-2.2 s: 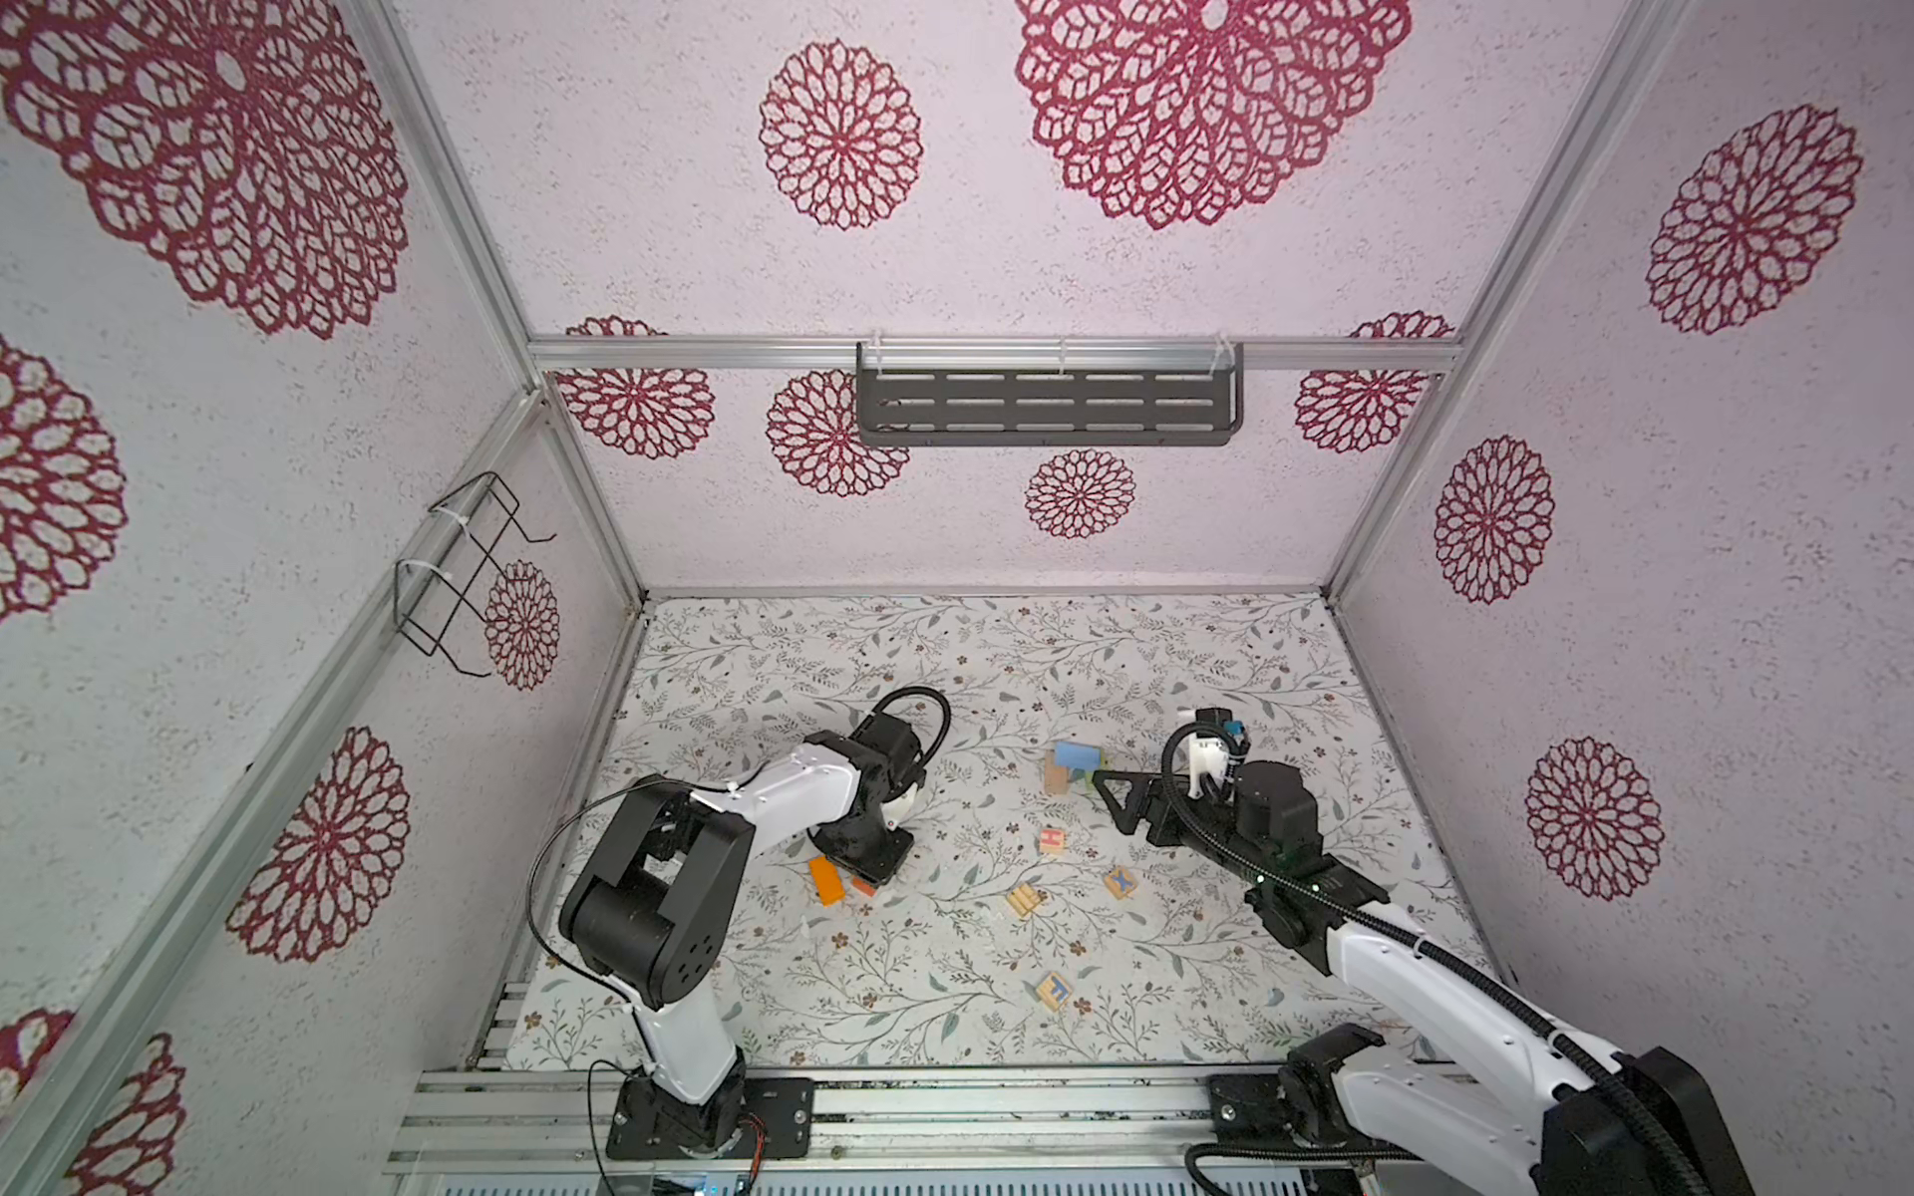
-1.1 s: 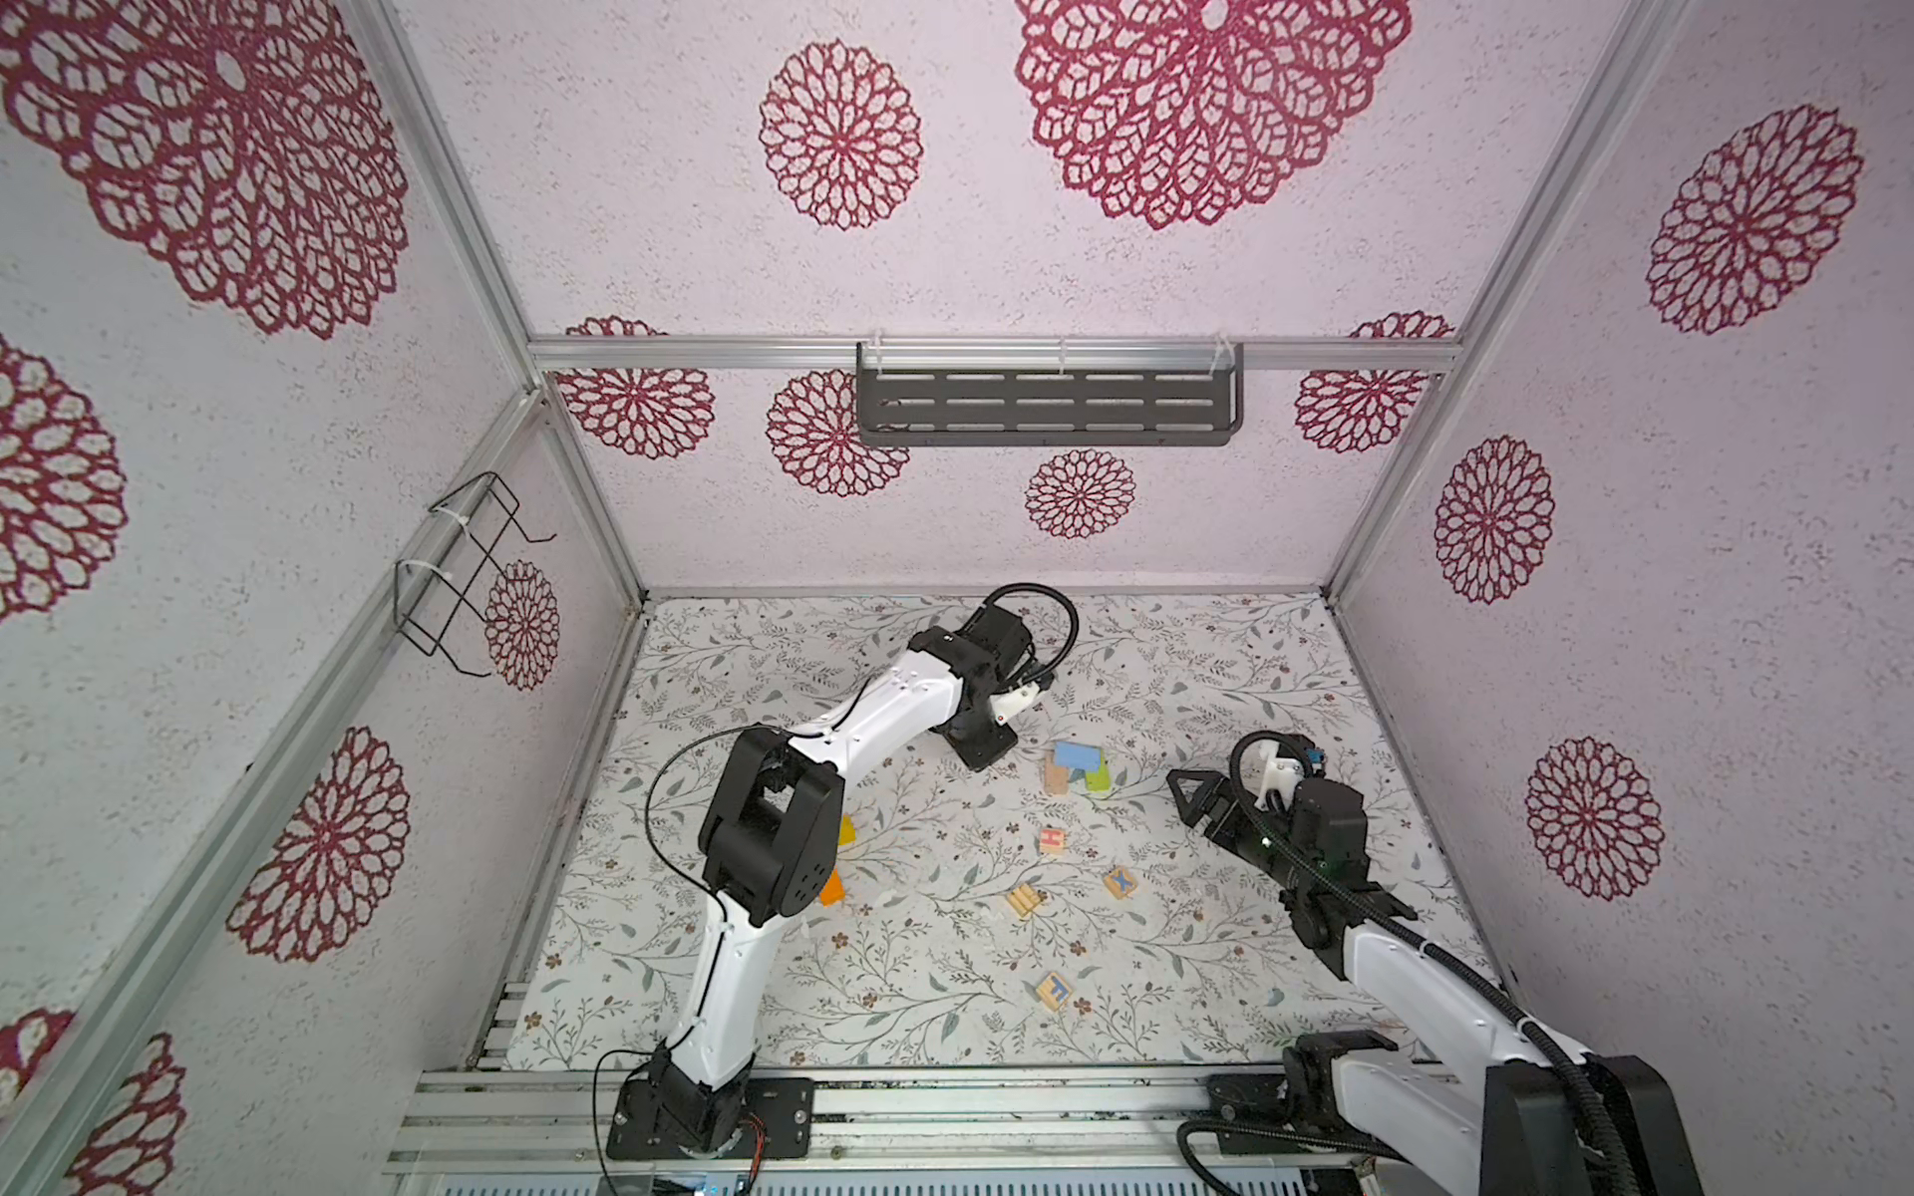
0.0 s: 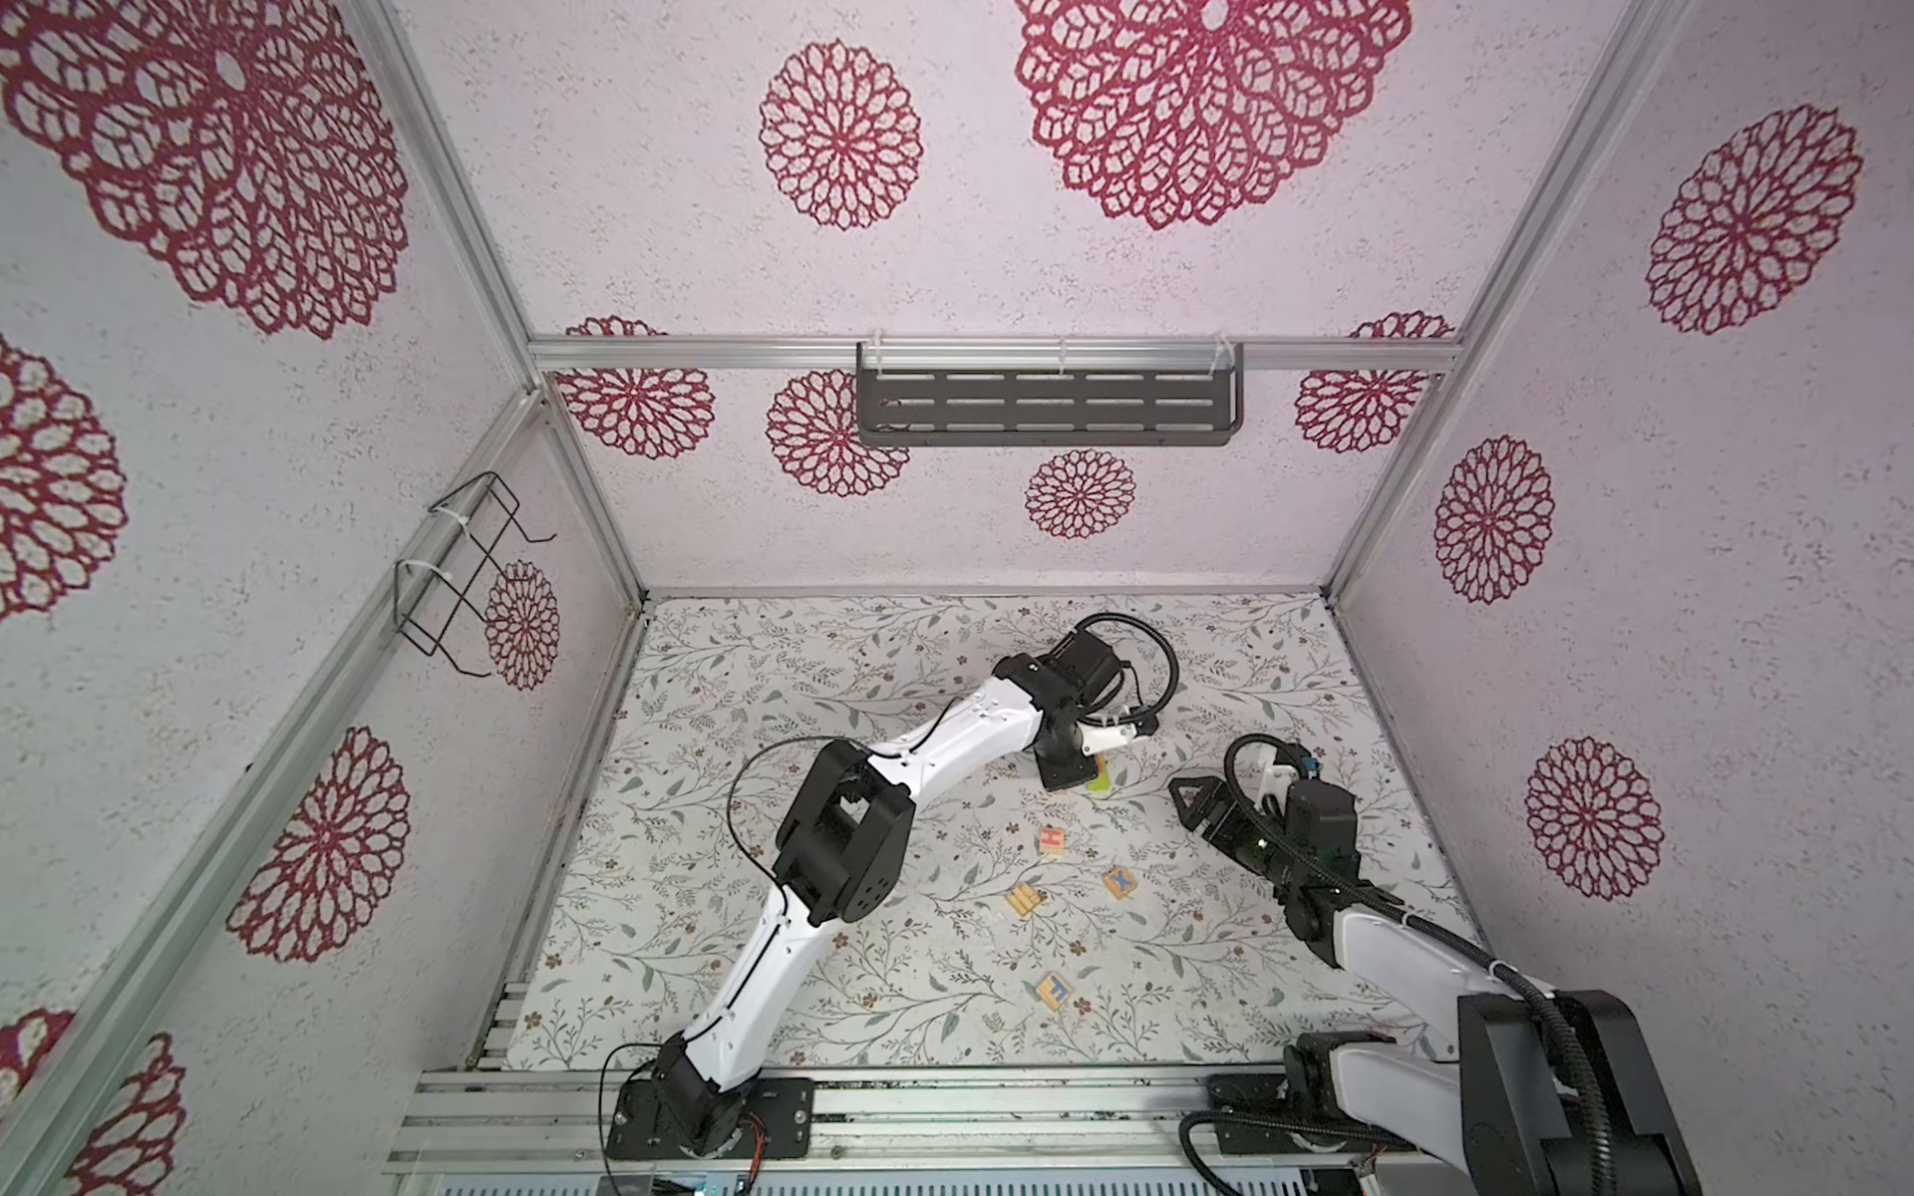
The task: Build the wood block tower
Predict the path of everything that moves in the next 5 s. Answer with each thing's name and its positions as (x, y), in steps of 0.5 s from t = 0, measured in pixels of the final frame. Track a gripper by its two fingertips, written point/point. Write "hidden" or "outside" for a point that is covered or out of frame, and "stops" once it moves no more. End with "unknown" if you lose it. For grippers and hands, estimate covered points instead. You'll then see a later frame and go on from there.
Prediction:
robot's left gripper: (1076, 761)/(1082, 782) (1075, 773)/(1081, 794) (1080, 767)/(1085, 788) (1079, 770)/(1084, 791) (1078, 759)/(1086, 793) (1078, 750)/(1085, 785) (1077, 747)/(1085, 785) (1048, 743)/(1067, 811) (971, 708)/(1024, 771) (811, 728)/(901, 739) (660, 831)/(753, 800)
robot's right gripper: (1172, 784)/(1212, 813) (1171, 782)/(1211, 811) (1170, 784)/(1211, 812) (1170, 783)/(1210, 811) (1169, 779)/(1208, 807) (1168, 782)/(1207, 809) (1168, 781)/(1206, 809) (1180, 766)/(1221, 791) (1131, 775)/(1177, 788) (1011, 786)/(1061, 782) (877, 844)/(929, 823)

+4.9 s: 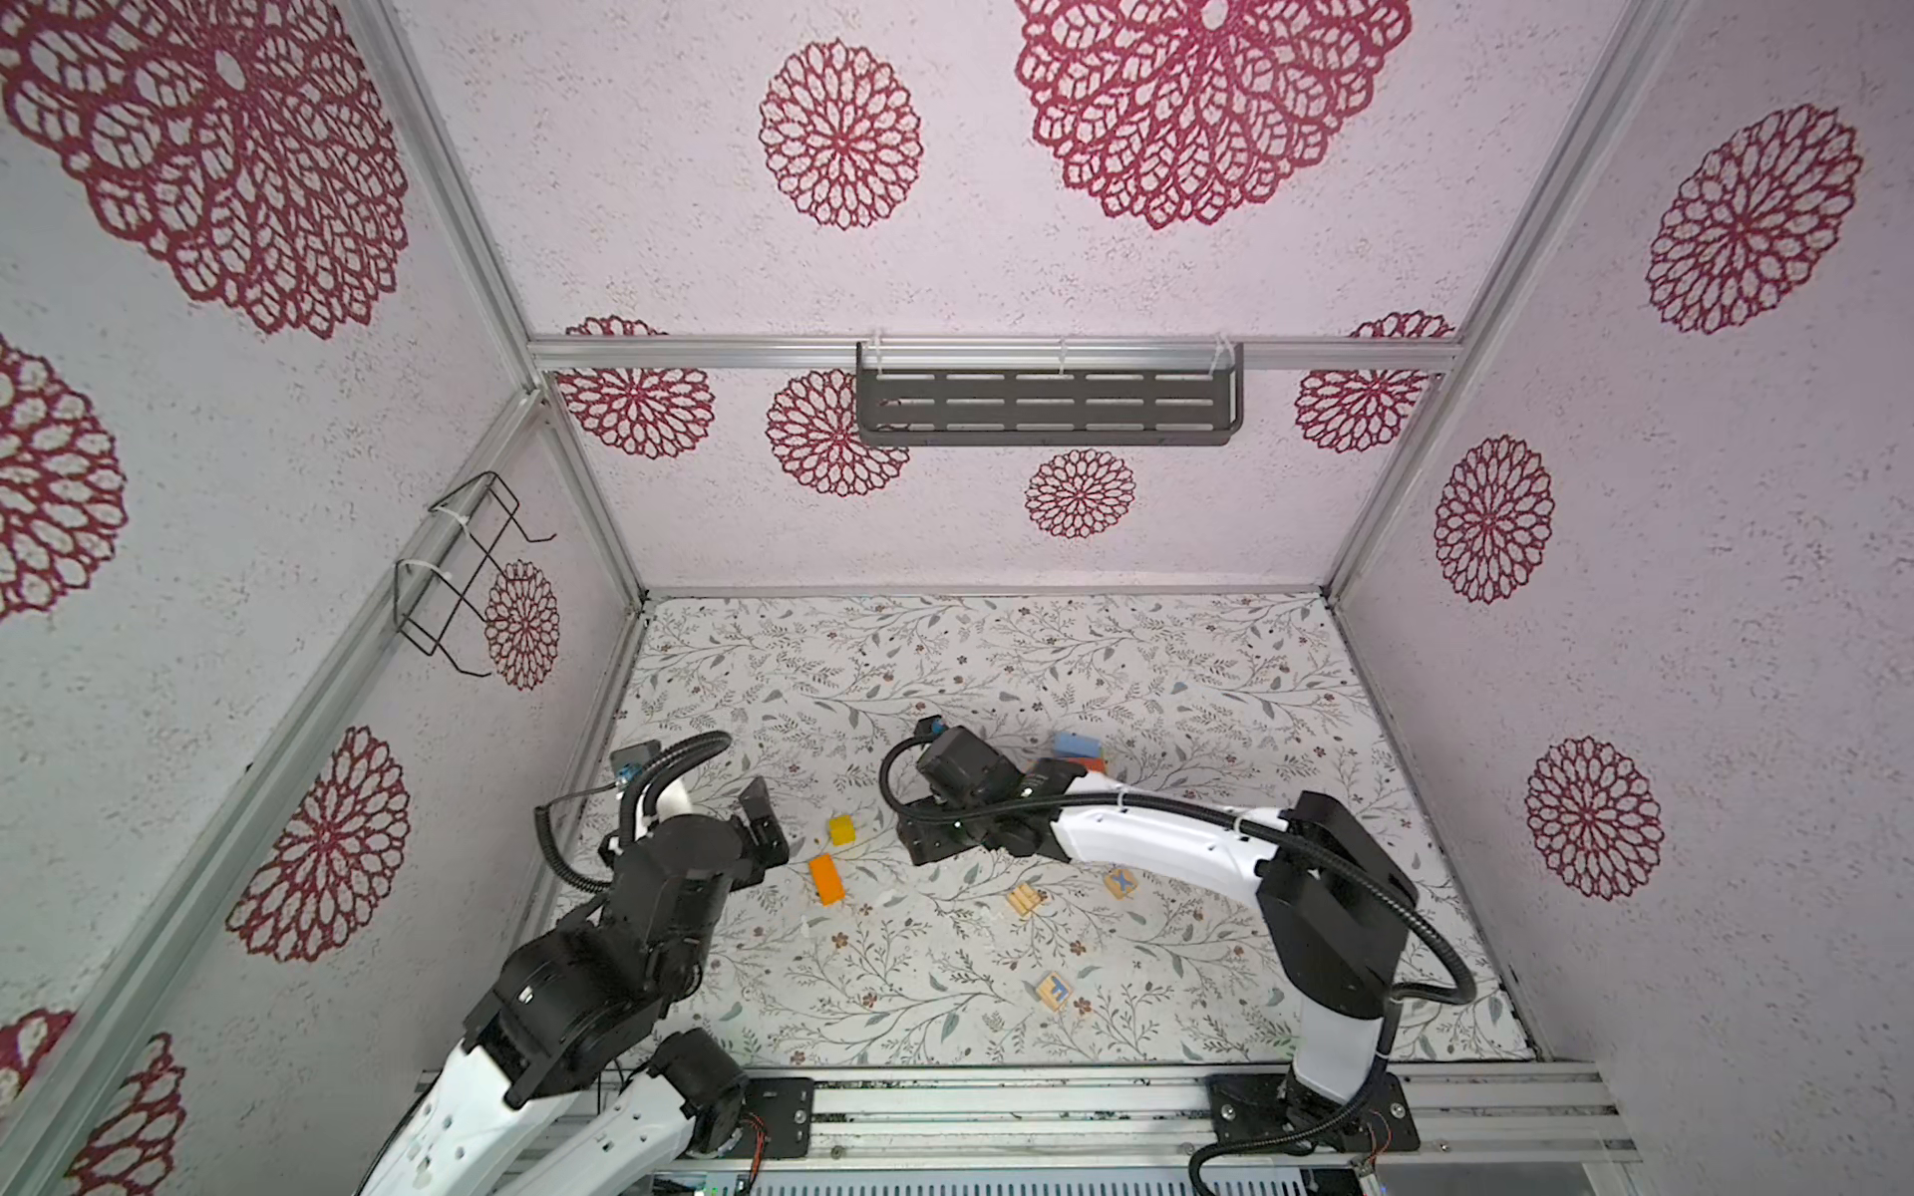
orange rectangular block: (826, 879) (826, 879) hidden hidden hidden hidden (987, 798) hidden hidden hidden hidden
robot's left gripper: (674, 812)/(767, 784) (634, 847)/(729, 813) (630, 853)/(727, 820) (627, 855)/(724, 822) (622, 856)/(720, 821) (657, 849)/(753, 824) (746, 767)/(838, 754) (819, 716)/(897, 702) (832, 691)/(902, 673) stops
robot's right gripper: (899, 835)/(951, 816) (831, 877)/(885, 848) (820, 890)/(869, 862) (815, 893)/(854, 869) (826, 888)/(846, 875) (858, 869)/(878, 856) (982, 813)/(1005, 806) (1078, 759)/(1101, 759) stops

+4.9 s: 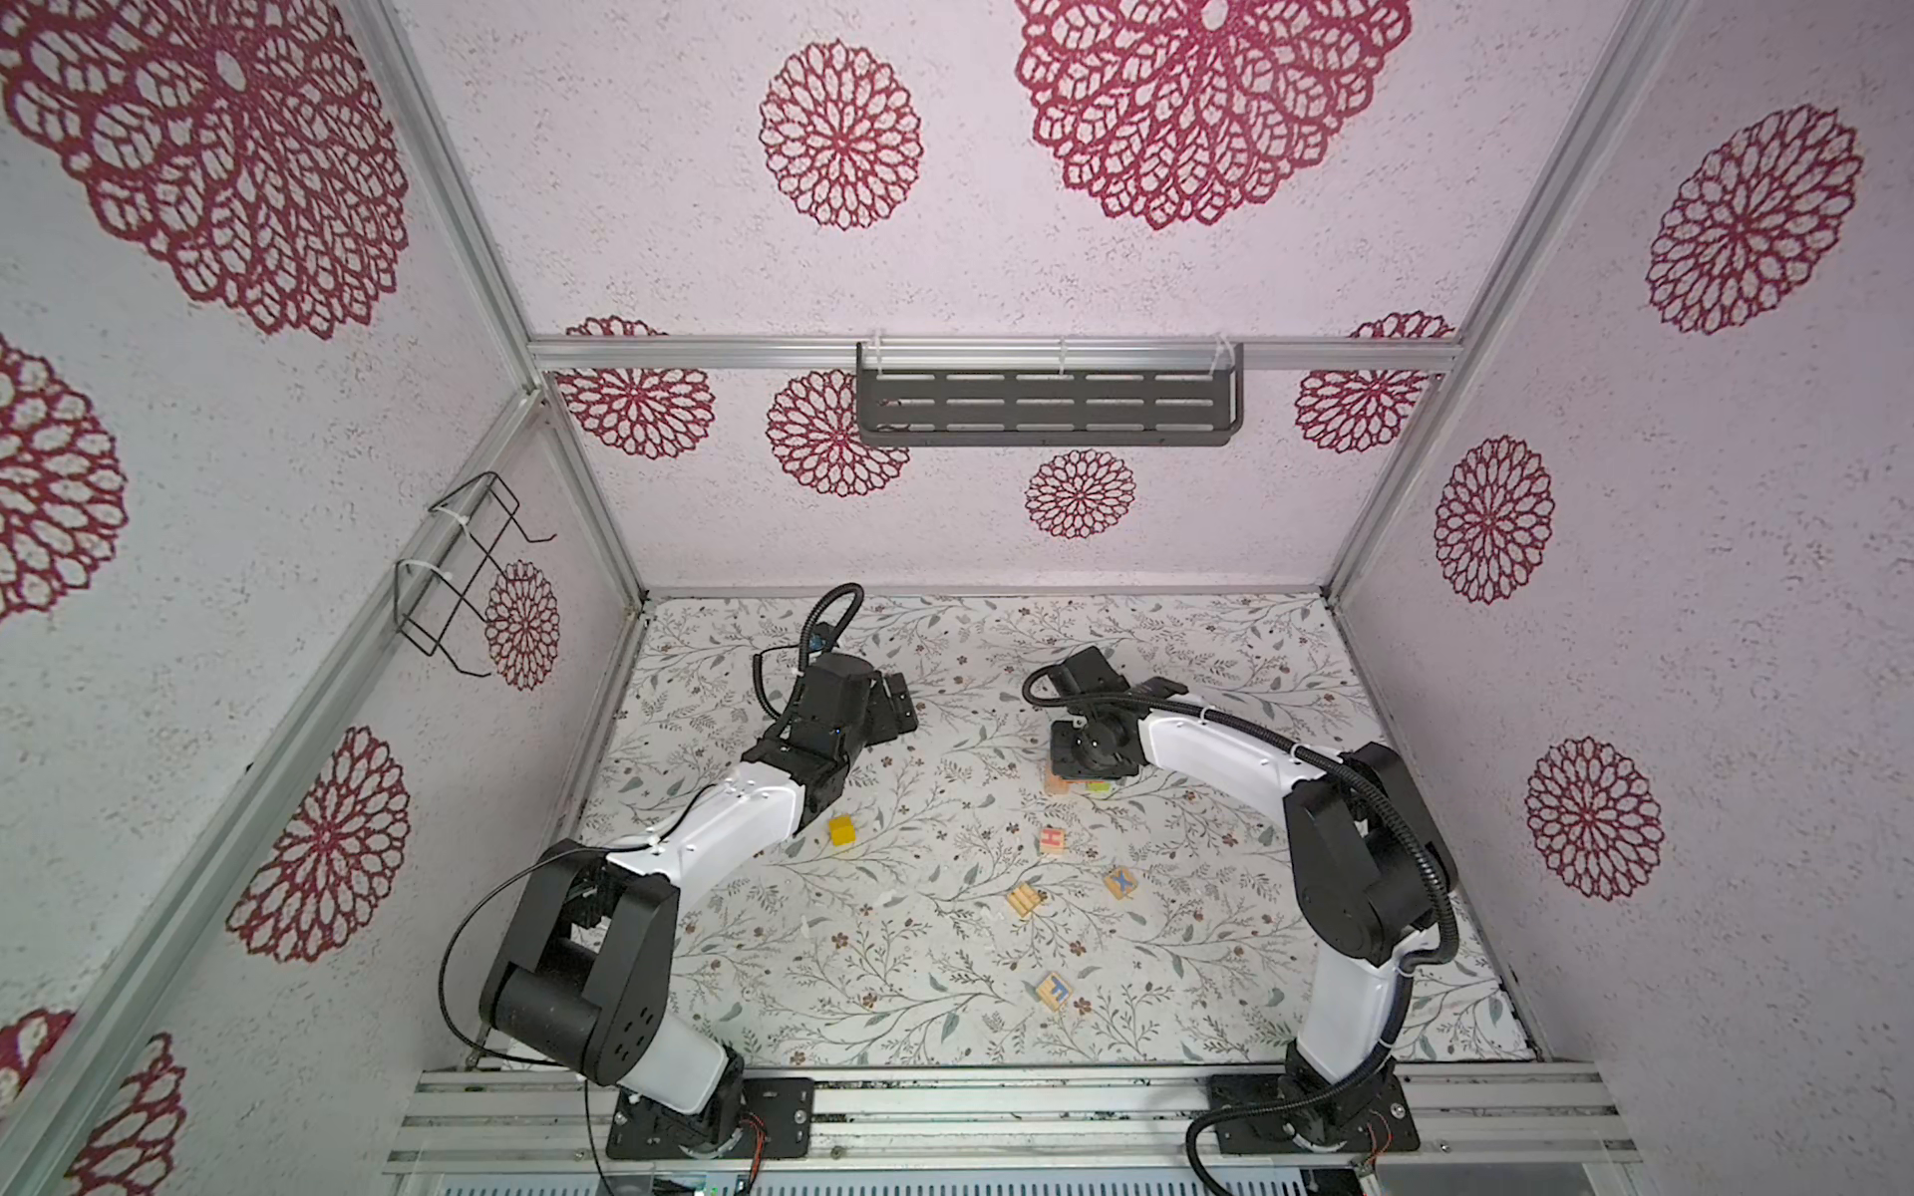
robot's left gripper: (834, 705)/(901, 686) (837, 708)/(904, 690) (840, 711)/(907, 693) (842, 711)/(908, 693) (845, 711)/(911, 693) (846, 713)/(913, 695) (890, 747)/(960, 739) (895, 799)/(969, 797) (885, 811)/(959, 807) stops
robot's right gripper: (1068, 761)/(1089, 761) (1070, 767)/(1092, 767) (1070, 767)/(1091, 768) (1069, 761)/(1091, 761) (1068, 761)/(1093, 761) (1067, 761)/(1102, 761) (1106, 793)/(1140, 793) (1131, 875)/(1161, 872) (1111, 884)/(1149, 875) (1106, 886)/(1137, 876) (1109, 881)/(1131, 874)

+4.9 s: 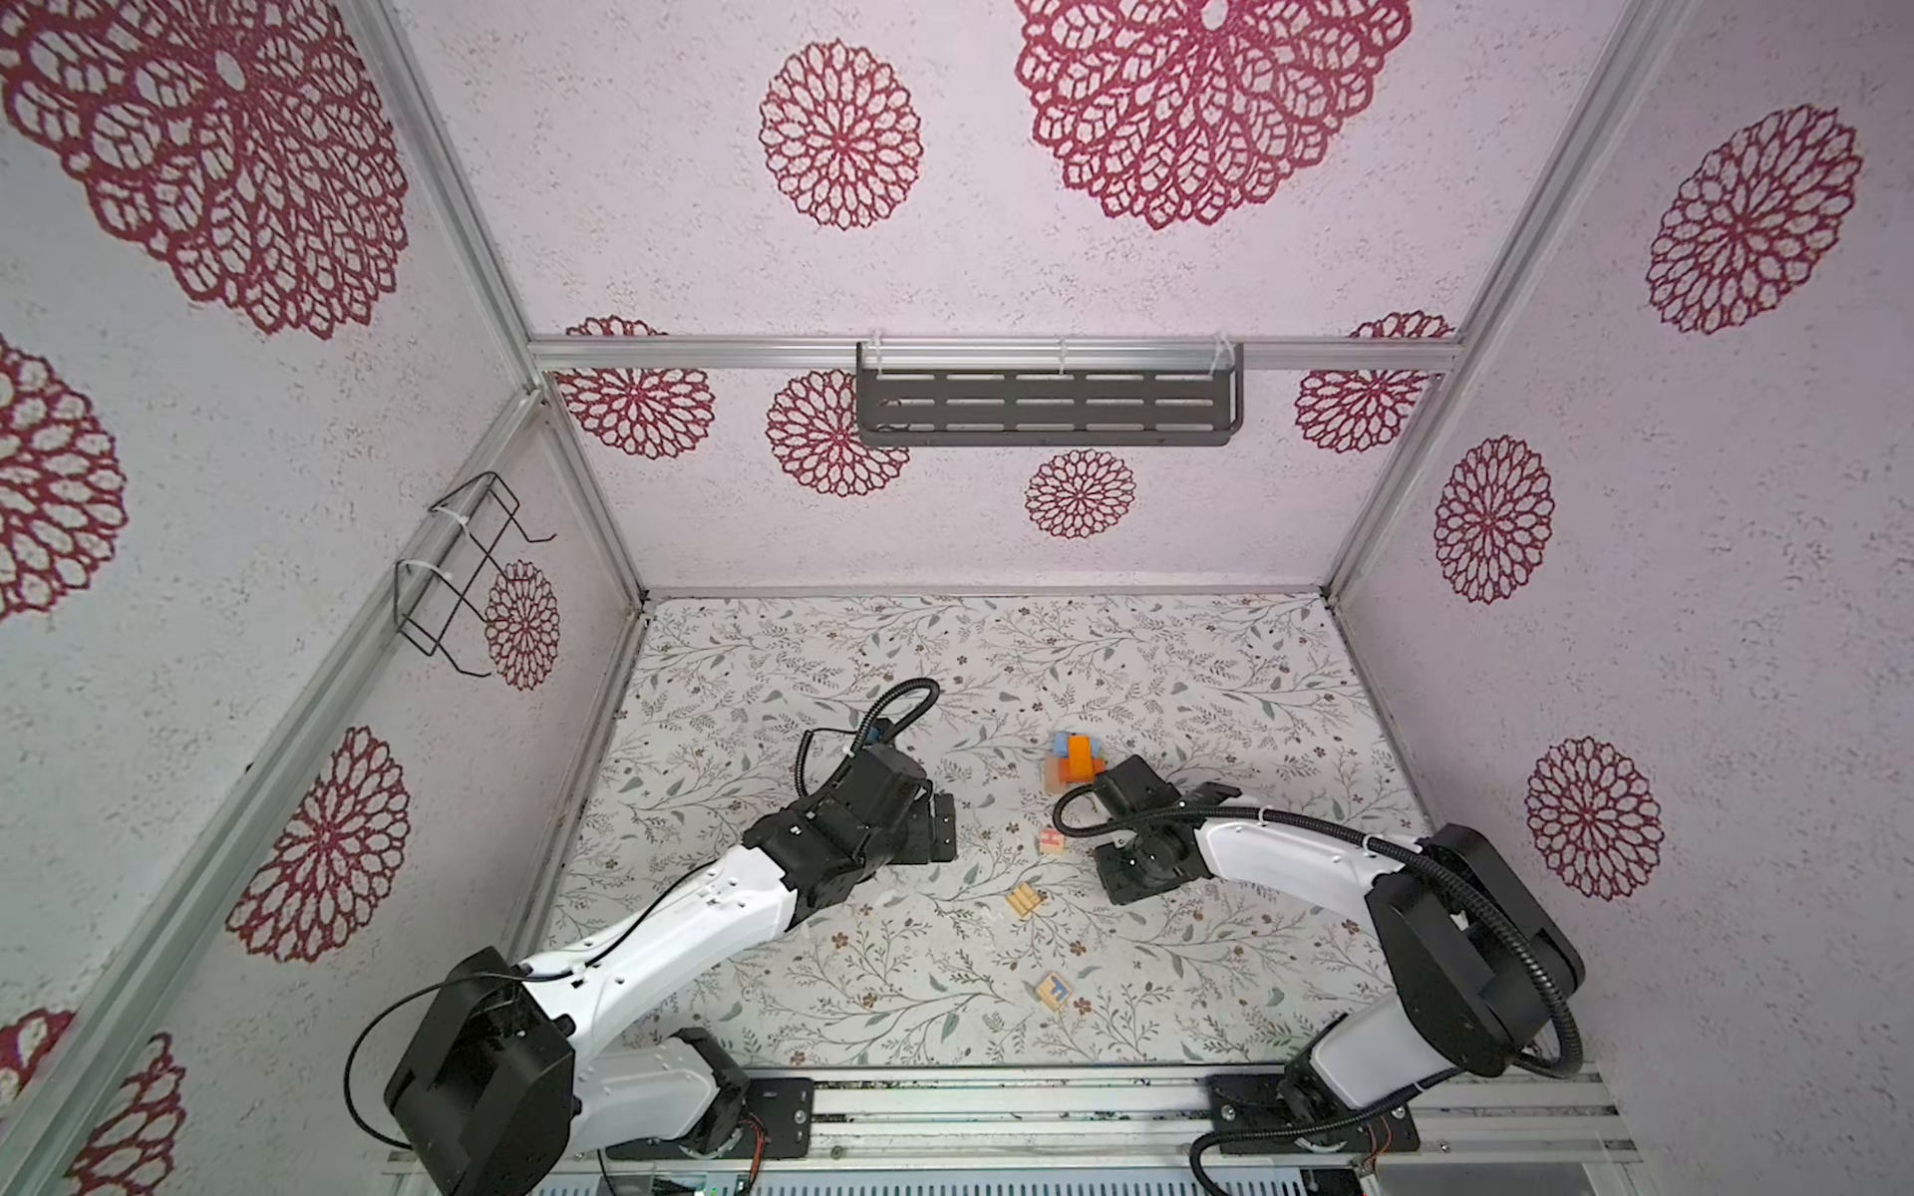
robot's left gripper: (879, 819)/(954, 817) (882, 806)/(956, 803) (891, 757)/(963, 752) stops
robot's right gripper: (1110, 885)/(1132, 879) (1097, 830)/(1119, 824) (1083, 774)/(1105, 770) (1073, 746)/(1095, 743) (1072, 741)/(1093, 739) (1068, 739)/(1091, 737) (1066, 742)/(1093, 740) (1068, 742)/(1091, 740) (1066, 736)/(1089, 734) (1062, 739)/(1091, 737) (1060, 742)/(1104, 738)

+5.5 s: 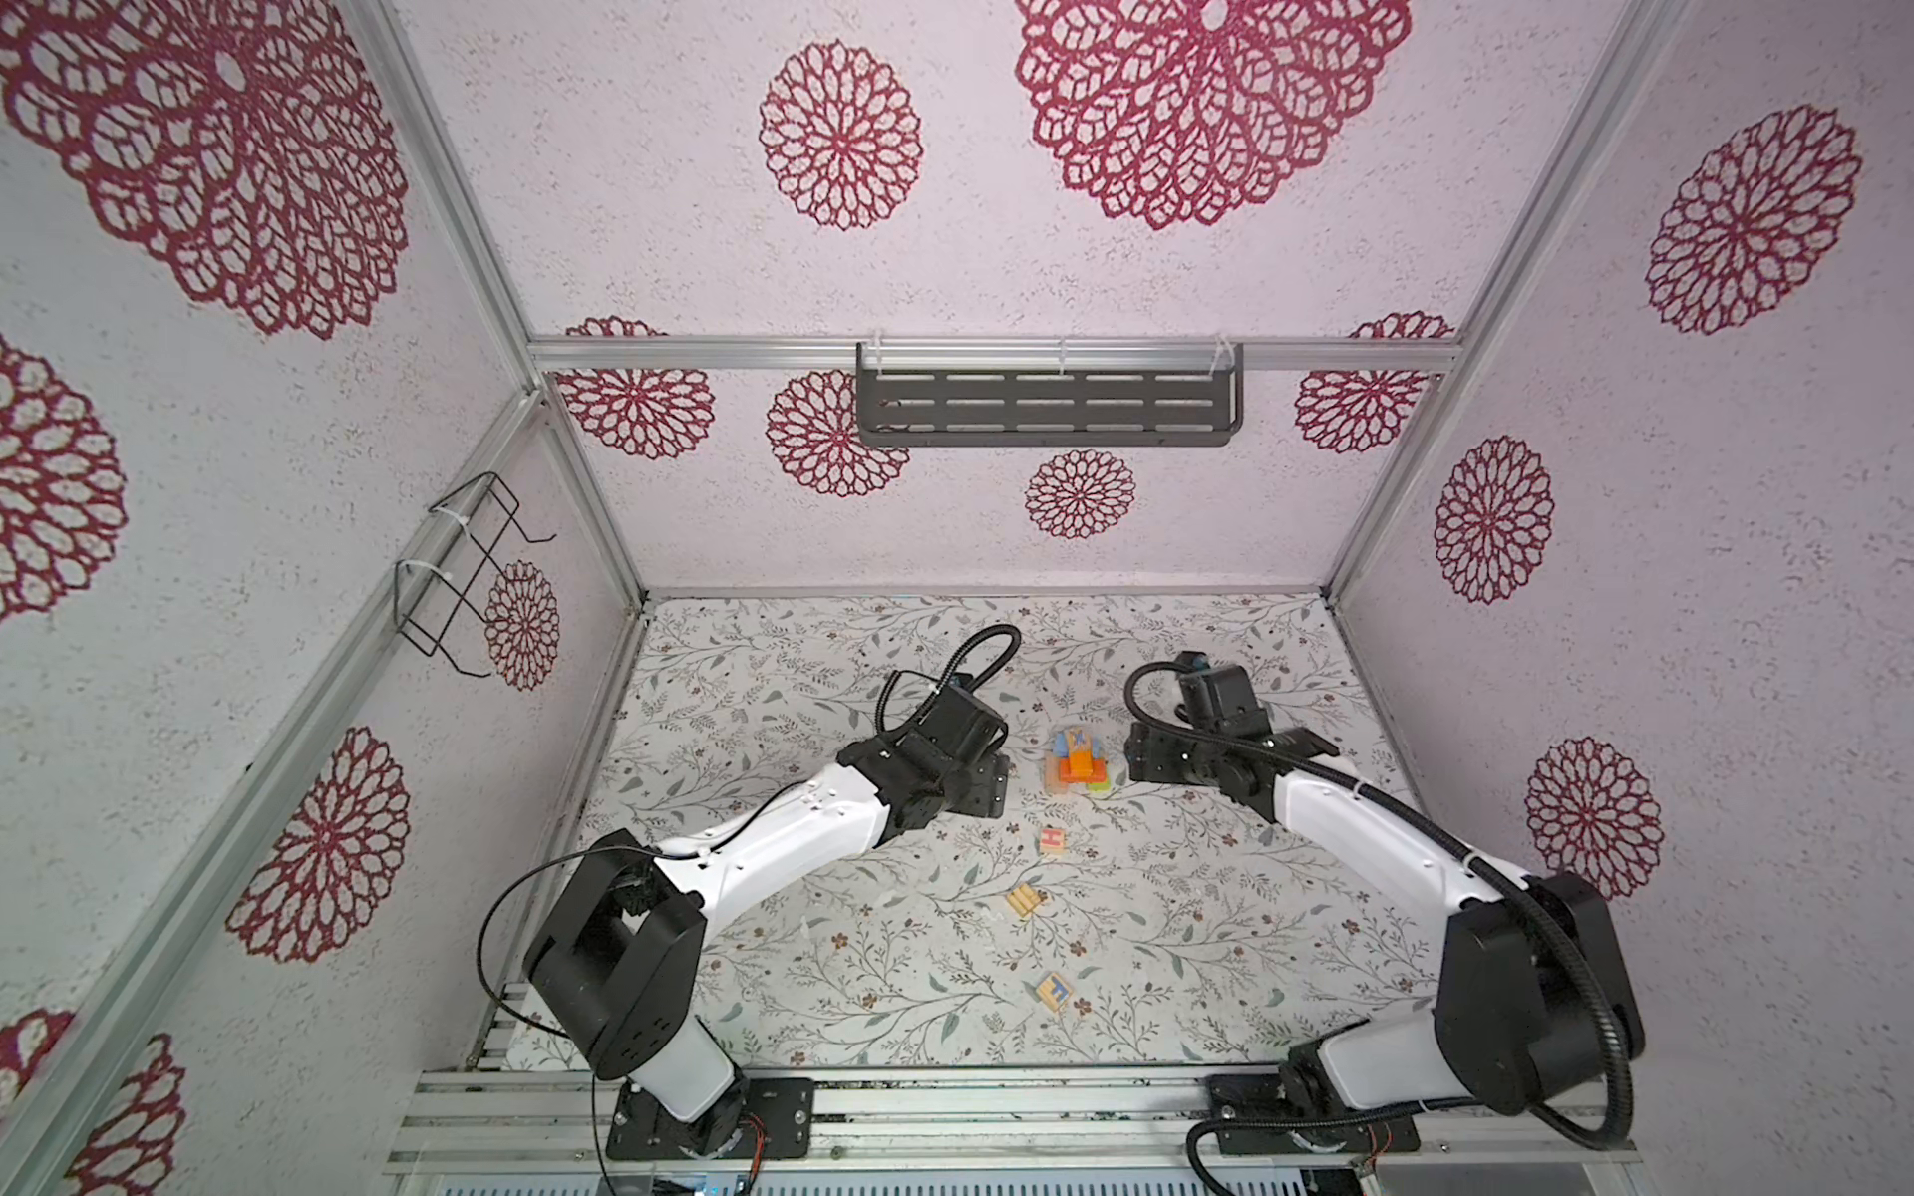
robot's left gripper: (938, 771)/(999, 780) (974, 795)/(1033, 806) (1003, 819)/(1061, 827) (1018, 829)/(1071, 835) (1028, 836)/(1071, 841) (1041, 838)/(1071, 842) (1040, 835)/(1075, 840) (1043, 842)/(1072, 847) (1049, 833)/(1075, 837) (1062, 793)/(1089, 797) (1061, 746)/(1088, 748)
robot's right gripper: (1126, 748)/(1183, 752) (1178, 777)/(1243, 802) (1183, 771)/(1246, 800) stops

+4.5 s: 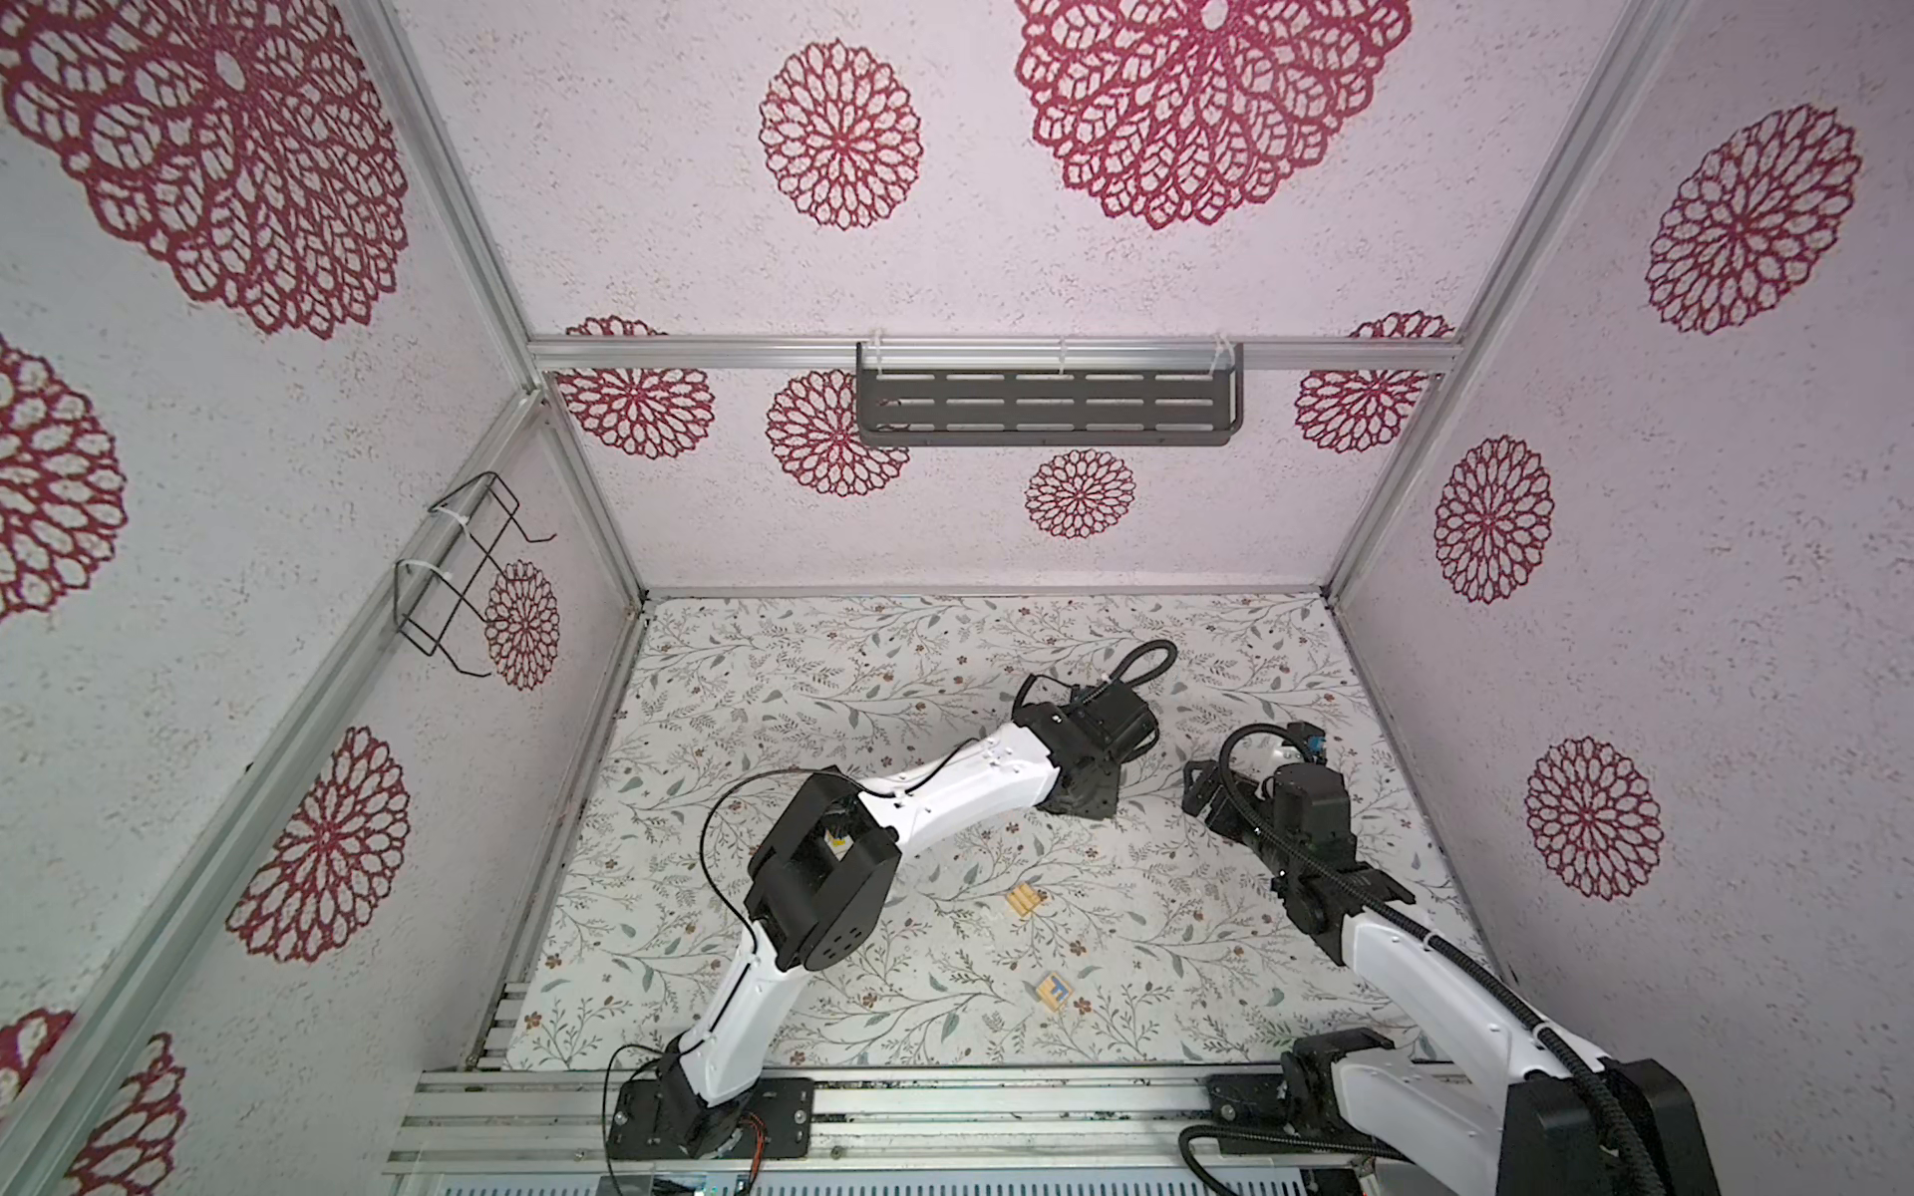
robot's left gripper: (1062, 793)/(1089, 797) (1061, 746)/(1088, 748) stops

